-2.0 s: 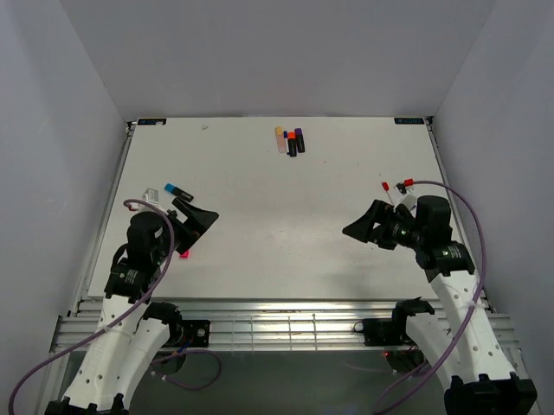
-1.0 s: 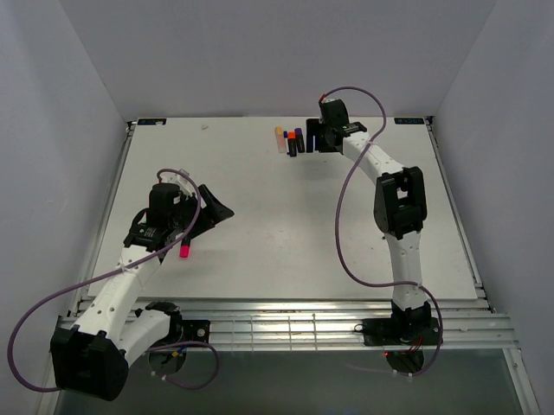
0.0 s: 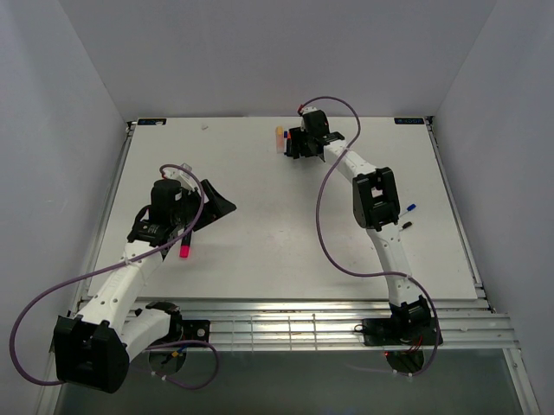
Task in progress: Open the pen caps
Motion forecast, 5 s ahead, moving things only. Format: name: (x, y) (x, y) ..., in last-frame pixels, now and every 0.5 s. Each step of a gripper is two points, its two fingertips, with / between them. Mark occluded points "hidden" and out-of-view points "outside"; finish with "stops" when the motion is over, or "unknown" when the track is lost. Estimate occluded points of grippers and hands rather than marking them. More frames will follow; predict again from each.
black highlighter with purple tip: hidden hidden (303, 141) (318, 170) (309, 213) (302, 228) (297, 233) (296, 234) (296, 236) hidden hidden
purple cap: hidden hidden (300, 131) (314, 160) (304, 204) (296, 218) (290, 224) (288, 224) (290, 225) (285, 214) (280, 216)
robot's left gripper: (217, 215)/(234, 206) (217, 215)/(234, 206) (218, 215)/(235, 206) (228, 218)/(241, 210) (268, 222)/(279, 214) (281, 228)/(292, 217) (288, 225)/(294, 218) (290, 222)/(292, 220) (291, 223)/(292, 221) (288, 211)/(290, 209) (280, 213)/(283, 211)
robot's right gripper: (296, 154)/(314, 150) (295, 149)/(309, 146) (305, 146)/(309, 145) (317, 169)/(322, 169) (313, 222)/(318, 220) (305, 237)/(310, 235) (299, 241)/(304, 239) (297, 241)/(301, 239) (289, 238)/(295, 235) (294, 245)/(301, 241) (306, 234)/(313, 232)

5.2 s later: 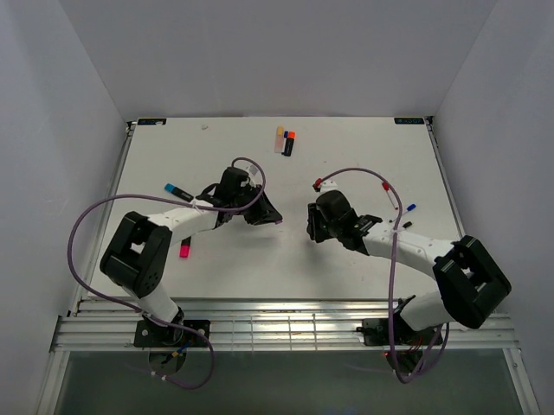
black highlighter with purple tip: hidden hidden (322, 229) (325, 222) (330, 215) (332, 213) (335, 212) (331, 210) (324, 209) stops
purple cap: (278, 220) (286, 213) (301, 202) (310, 196) (313, 193) (315, 193) (318, 192) (319, 191) (318, 190) hidden hidden
robot's left gripper: (278, 218)/(281, 217) (282, 215)/(285, 213) (302, 201)/(305, 200) (313, 193)/(315, 192) (312, 193)/(318, 189) (308, 195)/(316, 191) (291, 203)/(301, 199) (276, 196)/(287, 192) (262, 206)/(274, 202) (258, 214)/(271, 211) (254, 211)/(268, 207)
robot's right gripper: (309, 229)/(316, 228) (308, 227)/(315, 226) (317, 230)/(324, 229) (321, 222)/(328, 221) (320, 215)/(327, 214) (322, 213)/(329, 213) (331, 212)/(338, 211) (327, 209)/(335, 209) (316, 209)/(327, 208) (314, 210)/(330, 210) (302, 185)/(326, 184)

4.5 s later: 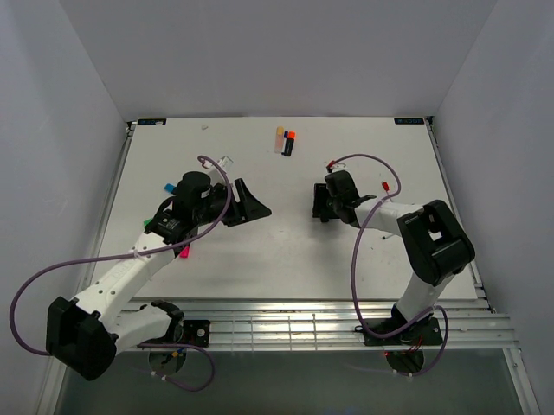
black highlighter with orange tip: (289, 145) hidden hidden (289, 145) (289, 145) (290, 145) (295, 148) (312, 156) (327, 162) (330, 176) (330, 202)
bright orange cap: (291, 135) hidden hidden hidden hidden hidden hidden hidden hidden hidden (328, 203)
robot's left gripper: (258, 214)/(271, 211) (253, 211)/(268, 207) (248, 206)/(264, 201) (251, 207)/(266, 201) (252, 208)/(266, 202) (252, 209)/(266, 204) (253, 211)/(267, 205) (254, 215)/(268, 210) (255, 217)/(268, 211) (257, 218)/(270, 212) (265, 216)/(278, 209)
robot's right gripper: (315, 211)/(331, 211) (299, 179)/(323, 178) (286, 151)/(309, 151) (287, 148)/(303, 149) (285, 146)/(297, 148) (286, 149)/(295, 150) (291, 150)/(297, 151) (311, 162)/(317, 163) (324, 169)/(336, 169) (329, 169)/(333, 169) (338, 204)/(343, 204)

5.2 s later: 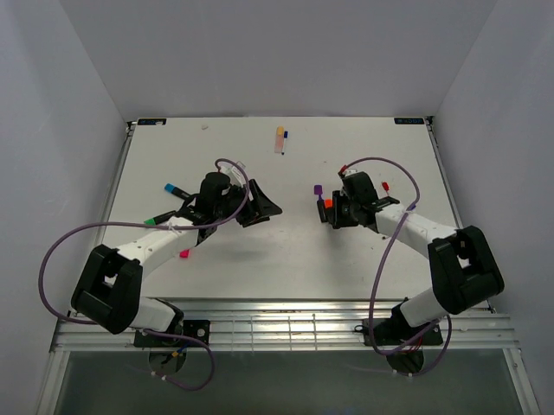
black highlighter with orange tip: (330, 214) (307, 221) (295, 226) (290, 227) (289, 228) (291, 229) (289, 226) (286, 222) (286, 224) (293, 242) (305, 227)
bright orange cap: (328, 203) (303, 212) (290, 216) (284, 217) (283, 217) (283, 217) (283, 213) (280, 209) (275, 206) (260, 186) (266, 189)
robot's left gripper: (270, 217)/(281, 210) (275, 218)/(286, 211) (281, 221)/(291, 212) (285, 219)/(292, 212) (288, 216)/(290, 214) (288, 216)/(290, 214) (288, 213)/(290, 211) (282, 204)/(284, 202) (278, 205)/(280, 203) (260, 184)/(263, 182) (268, 183)/(271, 181)
robot's right gripper: (331, 221)/(337, 221) (309, 231)/(315, 230) (297, 237)/(302, 235) (290, 234)/(295, 233) (289, 235)/(294, 233) (283, 230)/(288, 229) (283, 230)/(289, 228) (282, 220)/(289, 219) (278, 223)/(283, 221) (288, 240)/(294, 239) (303, 222)/(310, 221)

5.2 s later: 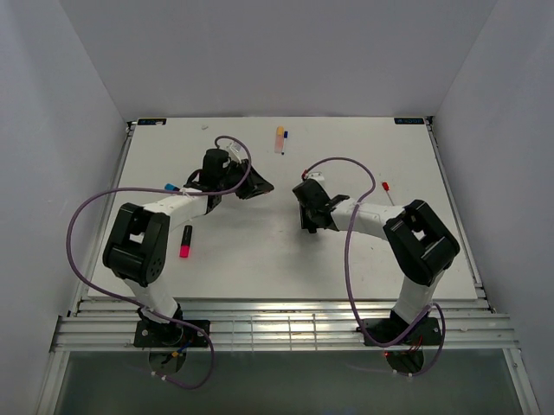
bright orange cap: (268, 190) (274, 190) (282, 188) (290, 189) (299, 190) (310, 189) stops
robot's left gripper: (270, 188)/(272, 187) (276, 191)/(278, 189) (286, 188)/(288, 186) (293, 190)/(296, 188) (300, 191)/(303, 189) (299, 194)/(307, 189) (292, 195)/(301, 190) (271, 167)/(283, 162) (263, 153)/(275, 150) (265, 147)/(278, 148) (266, 141)/(280, 143)
robot's right gripper: (307, 222)/(314, 221) (308, 214)/(315, 214) (307, 213)/(317, 212) (304, 205)/(318, 203) (323, 188)/(340, 188) (327, 193)/(343, 192) (324, 196)/(340, 196) (296, 163)/(314, 162) (298, 171)/(315, 170) (321, 165)/(346, 165) (326, 178)/(350, 179)

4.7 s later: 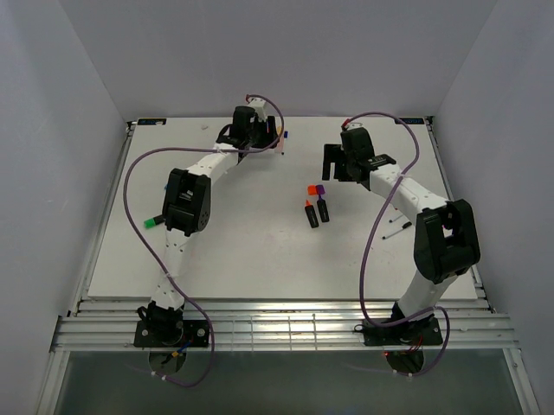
pastel peach highlighter: (279, 140) (279, 140) (279, 140) hidden hidden (279, 138) (275, 138) (270, 141) (272, 158) (275, 177) (275, 186)
robot's left gripper: (265, 138)/(279, 140) (266, 144)/(280, 146) (268, 142)/(282, 144) (270, 141)/(283, 143) (268, 141)/(282, 144) (267, 141)/(279, 144) (269, 143)/(274, 144) (264, 146)/(269, 147) (249, 144)/(255, 144) (267, 187)/(273, 187) (267, 198)/(273, 198)
robot's right gripper: (325, 174)/(350, 175) (329, 178)/(353, 179) (331, 179)/(354, 180) (333, 178)/(356, 179) (333, 179)/(356, 181) (332, 181)/(355, 182) (332, 181)/(355, 182) (331, 182)/(354, 183) (320, 184)/(341, 187) (282, 186)/(293, 191) (273, 188)/(280, 194)

